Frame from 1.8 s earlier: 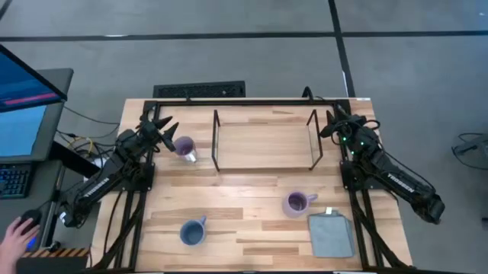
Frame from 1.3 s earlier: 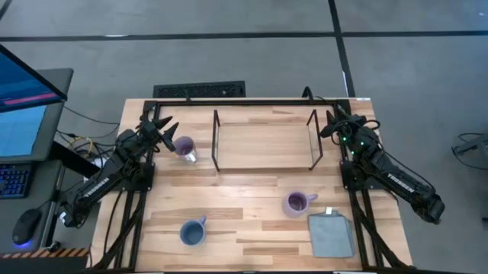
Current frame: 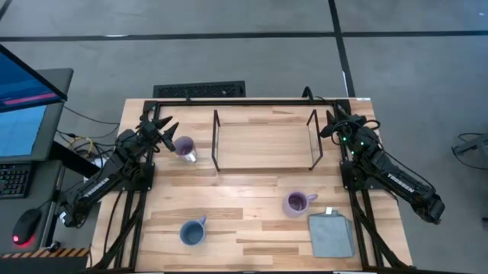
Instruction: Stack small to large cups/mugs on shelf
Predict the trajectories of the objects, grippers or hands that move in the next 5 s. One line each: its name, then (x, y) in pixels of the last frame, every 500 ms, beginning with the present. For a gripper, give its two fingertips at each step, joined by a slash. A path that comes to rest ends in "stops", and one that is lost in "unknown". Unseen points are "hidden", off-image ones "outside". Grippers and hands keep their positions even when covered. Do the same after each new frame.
robot's right gripper: (326, 111)/(335, 109) (326, 111)/(335, 109) (326, 111)/(335, 109) (326, 111)/(335, 109) (326, 111)/(335, 109) (326, 111)/(335, 109) (326, 111)/(335, 109) (326, 111)/(335, 108) (326, 108)/(335, 102) (328, 117)/(334, 107) (336, 121)/(340, 110)

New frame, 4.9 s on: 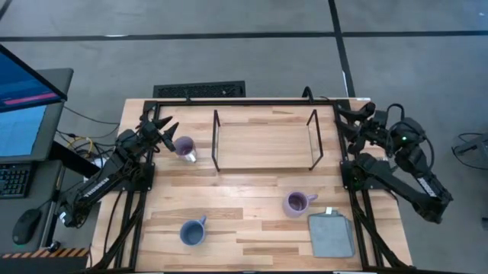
robot's right gripper: (335, 121)/(339, 111) (331, 122)/(334, 108) (319, 142)/(317, 128) (314, 164)/(312, 153) (314, 183)/(311, 172) (316, 192)/(313, 182) (317, 195)/(315, 186) (317, 196)/(315, 187) (316, 197)/(314, 188) (315, 198)/(313, 185) (310, 200)/(308, 187)

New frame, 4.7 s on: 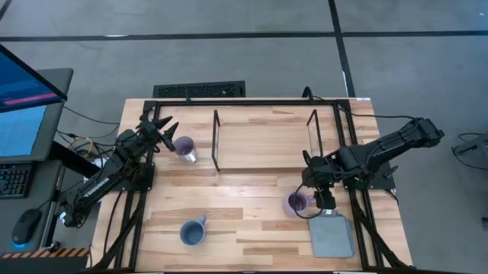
lavender mug: (297, 203) (297, 203) (297, 203) (297, 203) (297, 203) (297, 203) (297, 203) (296, 202) (294, 201) (290, 193) (285, 185)
robot's right gripper: (315, 198)/(313, 185) (308, 201)/(306, 188) (313, 202)/(310, 189) (314, 203)/(311, 190) (313, 205)/(310, 191) (313, 203)/(311, 192) (313, 202)/(311, 194) (312, 200)/(311, 195) (310, 200)/(310, 197) (307, 198)/(307, 195) (302, 194)/(302, 191)

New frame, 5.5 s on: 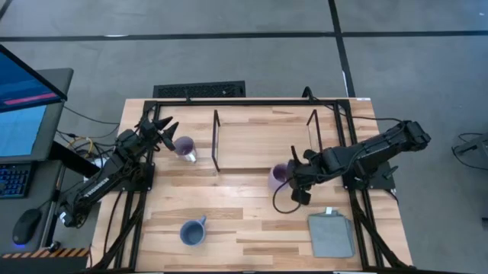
lavender mug: (281, 177) (282, 160) (287, 146) (292, 136) (294, 136) (294, 138) (294, 140) stops
robot's right gripper: (297, 182)/(298, 179) (294, 169)/(296, 166) (297, 157)/(300, 155) (297, 148)/(300, 147) (296, 149)/(300, 148) (293, 150)/(296, 150) stops

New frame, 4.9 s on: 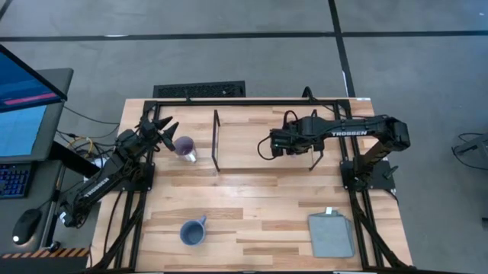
robot's right gripper: (292, 149)/(295, 149) (291, 150)/(294, 150) (290, 151)/(294, 150) (290, 152)/(294, 151) (290, 153)/(295, 152) (290, 153)/(295, 152) (288, 153)/(296, 152) (290, 157)/(298, 156) (286, 159)/(294, 158) (287, 170)/(295, 169) (280, 184)/(285, 178)

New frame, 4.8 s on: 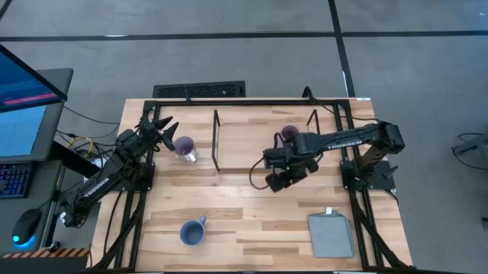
robot's right gripper: (286, 187)/(293, 184) (277, 171)/(278, 162) (287, 158)/(285, 148) (299, 137)/(298, 127) (313, 131)/(313, 121) (330, 134)/(330, 125) (337, 135)/(339, 126) stops

